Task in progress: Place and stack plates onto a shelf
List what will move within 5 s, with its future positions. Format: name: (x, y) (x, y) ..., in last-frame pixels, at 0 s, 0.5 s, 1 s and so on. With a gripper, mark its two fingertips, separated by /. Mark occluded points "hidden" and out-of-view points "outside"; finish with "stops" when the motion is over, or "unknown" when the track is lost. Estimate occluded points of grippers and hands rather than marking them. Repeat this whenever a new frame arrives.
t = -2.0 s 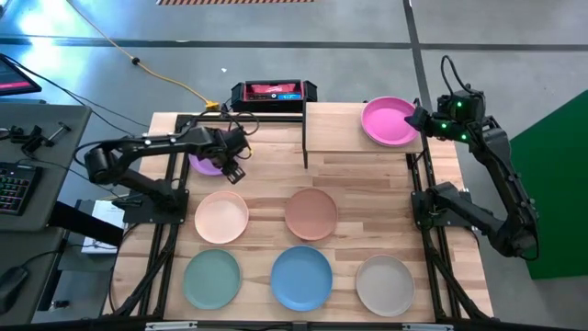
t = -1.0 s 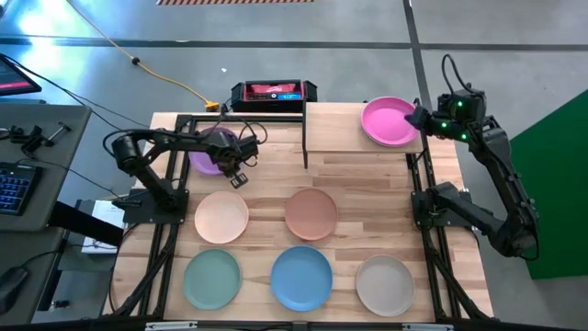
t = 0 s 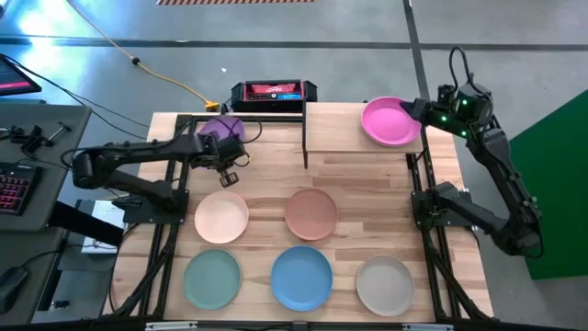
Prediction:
purple plate: (220, 141) (242, 109) (267, 97) (273, 123) (279, 148) (281, 169) (282, 177) stops
robot's left gripper: (229, 160)/(229, 160) (242, 139)/(242, 139) (259, 127)/(259, 127) (266, 137)/(266, 137) (260, 168)/(260, 168) (255, 186)/(255, 186) (259, 191)/(259, 191) (260, 191)/(260, 191) (260, 190)/(260, 190) stops
robot's right gripper: (399, 103)/(402, 104) (391, 100)/(392, 100) (379, 102)/(382, 100) (356, 109)/(357, 106) (338, 122)/(340, 120) (322, 149)/(325, 148) (318, 165)/(322, 164) (308, 169)/(313, 166) stops

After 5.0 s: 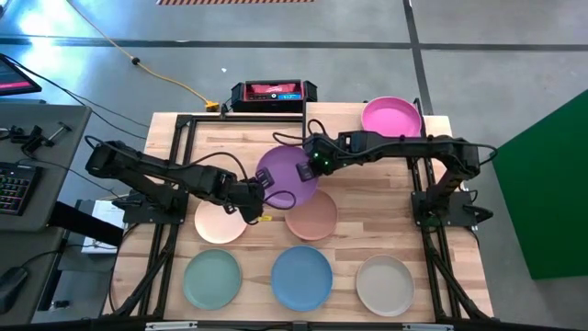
purple plate: (287, 177) (288, 176) (288, 175) (298, 172) (334, 125) (364, 118) (382, 115) (392, 116) (392, 117) stops
robot's left gripper: (264, 188)/(264, 188) (263, 188)/(263, 188) (266, 187)/(262, 191) (263, 170)/(260, 176) (258, 158)/(257, 165) (256, 154)/(257, 161) stops
robot's right gripper: (310, 170)/(312, 169) (310, 166)/(310, 166) (313, 165)/(313, 165) (322, 160)/(322, 160) (361, 120)/(361, 120) (399, 116)/(399, 116) (411, 124)/(411, 124) (415, 128)/(415, 128) stops

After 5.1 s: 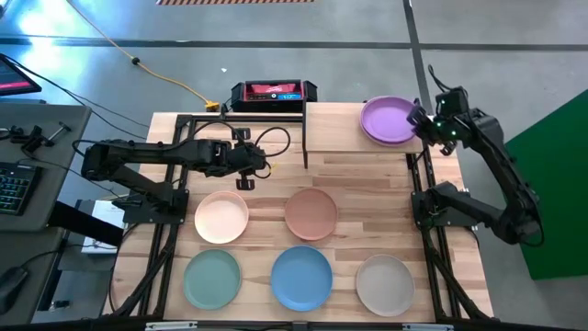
robot's left gripper: (257, 151)/(258, 159) (259, 152)/(259, 160) (260, 152)/(261, 160) (260, 153)/(260, 160) (255, 178)/(255, 185) (255, 197)/(254, 204) (252, 201)/(251, 208) stops
robot's right gripper: (412, 131)/(415, 133) (414, 130)/(417, 133) (412, 131)/(416, 133) (413, 131)/(416, 133) (402, 134)/(405, 136) (378, 143)/(380, 144) (344, 190)/(347, 191) (326, 228)/(329, 227) (327, 255)/(330, 253) stops

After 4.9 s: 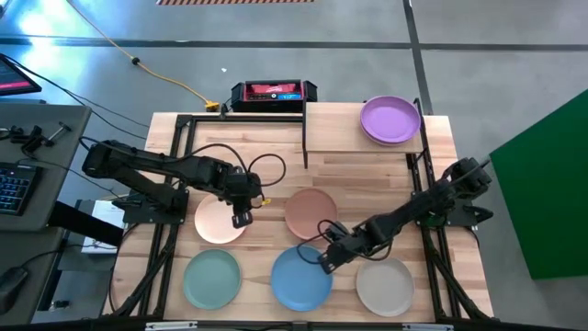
blue plate: (301, 278) (301, 278) (301, 278) (302, 278) (305, 279) (307, 280) (312, 258) (325, 218) (347, 166) (373, 131) (393, 116)
robot's left gripper: (250, 201)/(252, 208) (254, 201)/(255, 208) (254, 200)/(255, 207) (254, 200)/(255, 207) (254, 200)/(255, 207) (253, 200)/(255, 207) (253, 200)/(255, 207) (254, 197)/(255, 204) (255, 185)/(256, 192) (255, 170)/(255, 177) (257, 160)/(257, 167)
robot's right gripper: (327, 260)/(330, 258) (331, 250)/(334, 247) (328, 259)/(331, 256) (325, 261)/(328, 259) (325, 264)/(327, 263) (328, 264)/(328, 264) (336, 239)/(336, 239) (348, 207)/(348, 207) (373, 162)/(373, 162) (404, 138)/(404, 138) (423, 131)/(423, 131)

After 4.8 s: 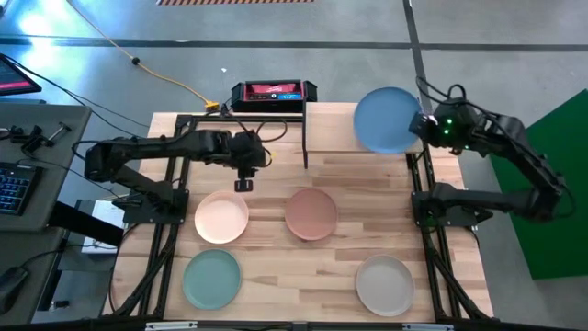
blue plate: (389, 120) (399, 109) (397, 110) (396, 111) (395, 113) (393, 115) (391, 117) (390, 118) stops
robot's right gripper: (416, 132)/(416, 132) (425, 125)/(425, 125) (420, 118)/(420, 118) (422, 128)/(422, 128) (419, 126)/(419, 126) (408, 132)/(408, 132) (413, 132)/(413, 132) (413, 130)/(413, 130) (412, 132)/(412, 132) stops

